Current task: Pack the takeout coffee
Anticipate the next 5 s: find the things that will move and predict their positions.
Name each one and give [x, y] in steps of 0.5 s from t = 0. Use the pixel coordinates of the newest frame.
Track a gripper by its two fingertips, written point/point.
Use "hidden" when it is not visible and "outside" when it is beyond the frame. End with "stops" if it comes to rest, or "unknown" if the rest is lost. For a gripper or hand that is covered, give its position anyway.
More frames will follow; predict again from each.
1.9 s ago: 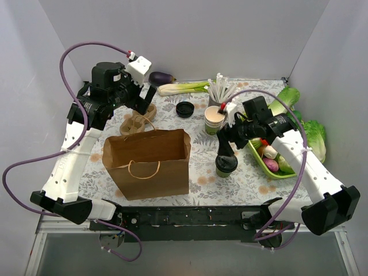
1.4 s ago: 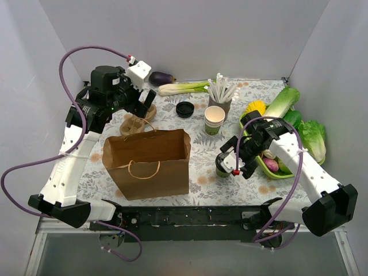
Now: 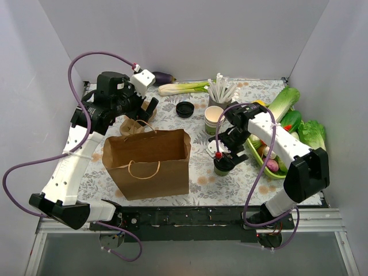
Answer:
green coffee cup with black lid: [223, 166] [223, 165] [223, 165] [223, 165] [223, 164] [222, 164] [222, 162] [221, 161] [215, 133] [206, 106] [203, 109]
robot's left gripper: [133, 98]/[152, 113] [134, 100]/[153, 115] [135, 100]/[154, 115] [136, 100]/[154, 116] [137, 101]/[155, 116] [137, 101]/[155, 116] [137, 101]/[155, 117] [137, 101]/[155, 117] [125, 88]/[146, 106] [130, 131]/[143, 148] [140, 127]/[148, 138]
robot's right gripper: [232, 166]/[218, 151] [232, 168]/[218, 154] [231, 166]/[218, 151] [231, 166]/[219, 150] [232, 165]/[220, 149] [231, 166]/[220, 151] [230, 166]/[219, 151] [229, 163]/[219, 150] [221, 137]/[222, 117] [213, 113]/[221, 93] [213, 117]/[218, 94]

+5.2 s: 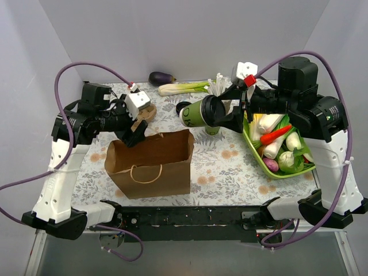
brown paper bag: [150, 164] [149, 164] [153, 160] [158, 156] [163, 155] [169, 162] [177, 174] [183, 180] [181, 178] [179, 174] [177, 170]
green coffee cup with black lid: [202, 113] [193, 116] [180, 143] [166, 144] [164, 149] hidden hidden hidden hidden hidden hidden
brown pulp cup carrier: hidden hidden hidden [155, 167] [158, 163] [162, 168] [167, 176] [169, 180] [167, 180] [165, 178] [164, 177]
robot's left gripper: [134, 121]/[145, 138] [137, 126]/[144, 140] [146, 132]/[147, 133] [150, 131]/[150, 132] [154, 133]/[155, 134] [156, 134]/[159, 139] [157, 125]/[164, 141] [151, 118]/[165, 129] [155, 132]/[168, 140] [157, 132]/[169, 140] [160, 138]/[170, 147]
robot's right gripper: [213, 120]/[218, 98] [205, 123]/[208, 99] [192, 150]/[189, 126] [176, 151]/[173, 128] [171, 152]/[168, 130] [184, 170]/[176, 151] [199, 175]/[191, 156] [201, 176]/[192, 159] [195, 175]/[186, 158] [193, 177]/[183, 160] [189, 171]/[181, 154]

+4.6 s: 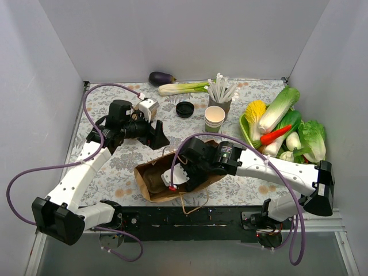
brown paper bag: [178, 172] [177, 169] [176, 166] stops
robot's left gripper: [158, 134]/[170, 142] [160, 137]/[170, 147] [158, 135]/[169, 146] [156, 132]/[168, 143] [148, 120]/[163, 132] [142, 106]/[160, 119] [140, 105]/[158, 119] stops

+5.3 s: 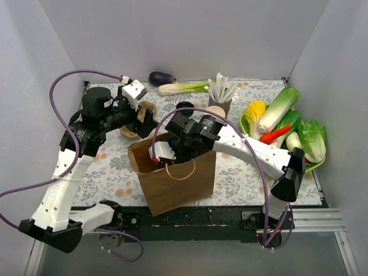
brown paper bag: [174, 171] [175, 183] [176, 183] [180, 181] [184, 179] [183, 177] [183, 176] [183, 175] [182, 173] [178, 166] [179, 165]
green coffee cup with black lid: hidden hidden hidden hidden [191, 179] [191, 179] [191, 178] [191, 178] [190, 176] [187, 171] [187, 170]
brown pulp cup carrier: hidden hidden hidden hidden [177, 190] [177, 190] [177, 190] [177, 190] [175, 189] [170, 179] hidden
robot's left gripper: [141, 107]/[159, 123] [141, 107]/[159, 123] [142, 107]/[159, 123] [143, 106]/[160, 121] [143, 106]/[160, 121] [143, 107]/[160, 122] [144, 108]/[157, 129] [153, 143]/[159, 156] [162, 150]/[163, 152] [165, 141]/[166, 142] [163, 129]/[168, 137]
robot's right gripper: [186, 169]/[179, 149] [186, 168]/[180, 146] [192, 166]/[187, 144] [197, 159]/[193, 136] [199, 166]/[193, 144] [204, 166]/[197, 144] [209, 151]/[206, 132] [219, 109]/[224, 96] [227, 88]/[239, 77] [225, 101]/[231, 94] [225, 102]/[229, 97]

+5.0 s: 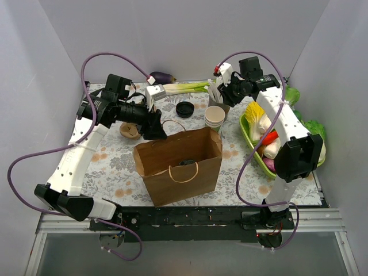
white wrapped straw: [223, 95] [222, 94] [227, 93] [232, 97] [235, 116] [223, 120] [218, 126] [214, 134] stops
white wrapped straw: [224, 95] [223, 95] [228, 93] [233, 99] [240, 126] [231, 132] [226, 137] [219, 151] stops
robot's left gripper: [163, 128]/[167, 137] [161, 124]/[166, 133] [158, 118]/[164, 129] [155, 105]/[164, 116] [153, 103]/[163, 112] [152, 91]/[163, 103] [172, 87]/[179, 104] [197, 115]/[199, 132] [212, 130]/[211, 138] [214, 140]/[214, 145] [223, 142]/[223, 149]
robot's right gripper: [225, 102]/[229, 97] [227, 95]/[227, 95] [236, 83]/[236, 83] [256, 79]/[256, 79] [269, 102]/[269, 102] [251, 94]/[251, 94] [244, 107]/[244, 107] [237, 120]/[237, 120] stops

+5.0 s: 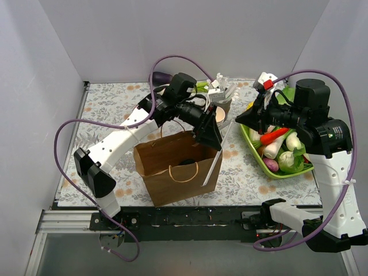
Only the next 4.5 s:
white wrapped straw: [213, 134] [216, 132] [198, 147] [195, 150] [195, 149] [195, 152] stops
white wrapped straw: [219, 152] [225, 150] [223, 147] [221, 137] [224, 124] [232, 97] [227, 87] [224, 84] [217, 88] [199, 110]
robot's left gripper: [222, 142]/[222, 149] [229, 144]/[229, 145] [226, 142]/[226, 143] [224, 135]/[224, 136] [223, 119]/[226, 131] [184, 69]/[196, 83] [156, 63]/[173, 77] [157, 65]/[173, 78] [155, 70]/[173, 83] [125, 71]/[149, 77]
robot's right gripper: [236, 117]/[236, 117] [237, 117]/[237, 117] [236, 115]/[248, 98] [226, 121]/[230, 109] [226, 104]/[226, 104] [243, 71]/[243, 71] [230, 67]/[230, 67] [231, 61]/[231, 61] [225, 82]/[237, 77] [244, 70]/[265, 66]

